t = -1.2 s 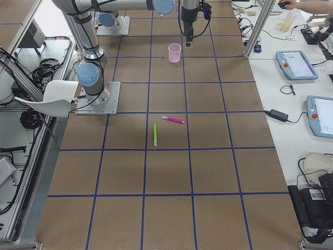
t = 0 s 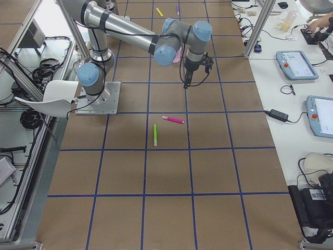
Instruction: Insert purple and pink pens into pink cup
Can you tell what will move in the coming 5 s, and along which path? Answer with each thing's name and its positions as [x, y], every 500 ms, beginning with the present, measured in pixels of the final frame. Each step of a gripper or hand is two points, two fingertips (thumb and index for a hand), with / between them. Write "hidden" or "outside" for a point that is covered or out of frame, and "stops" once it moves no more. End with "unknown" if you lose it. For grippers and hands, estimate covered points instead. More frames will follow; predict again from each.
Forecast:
pink pen: [173, 120] [173, 120] [173, 120] [173, 120] [173, 120] [174, 121] [182, 98] [192, 68] [196, 46] [185, 41] [178, 43]
purple pen: [178, 10] [178, 10] [178, 10] [178, 10] [178, 10] [178, 10] hidden hidden hidden hidden [184, 3]
person's hand: [311, 30]/[307, 27] [310, 28]/[307, 25] [310, 25]/[306, 23] stops
robot's left gripper: outside outside outside outside outside outside/[178, 2] [183, 6]/[175, 7] [182, 8]/[175, 9] [180, 9]/[178, 10] [180, 8]/[179, 8] [183, 1]/[182, 1]
robot's right gripper: [187, 75]/[185, 86] [186, 107]/[182, 119] [182, 113]/[179, 125] [181, 117]/[179, 126] [179, 121]/[178, 126] [180, 122]/[180, 124] [198, 106]/[197, 108] [209, 60]/[209, 63] [198, 36]/[198, 38] [189, 33]/[189, 35] [184, 38]/[184, 40]

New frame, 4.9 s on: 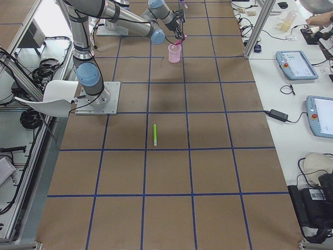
pink pen: [178, 42] [177, 46] [176, 50] stops
purple pen: [184, 3] hidden hidden hidden [177, 29] [176, 37] [175, 41] [174, 46] [173, 51] stops
robot's left gripper: [182, 3]/[182, 3] outside outside [181, 7]/[180, 7] [176, 22]/[175, 22] [176, 32]/[175, 32] [175, 38]/[173, 38] [178, 38]/[169, 39] [189, 18]/[177, 23] outside outside
robot's right gripper: [184, 38]/[184, 40] [185, 40]/[185, 43] [196, 40]/[196, 49] [206, 43]/[206, 52] [188, 42]/[189, 51] [189, 40]/[190, 51] [189, 43]/[190, 54] [189, 43]/[190, 54] [189, 43]/[190, 54] [189, 40]/[189, 51] [188, 38]/[189, 48]

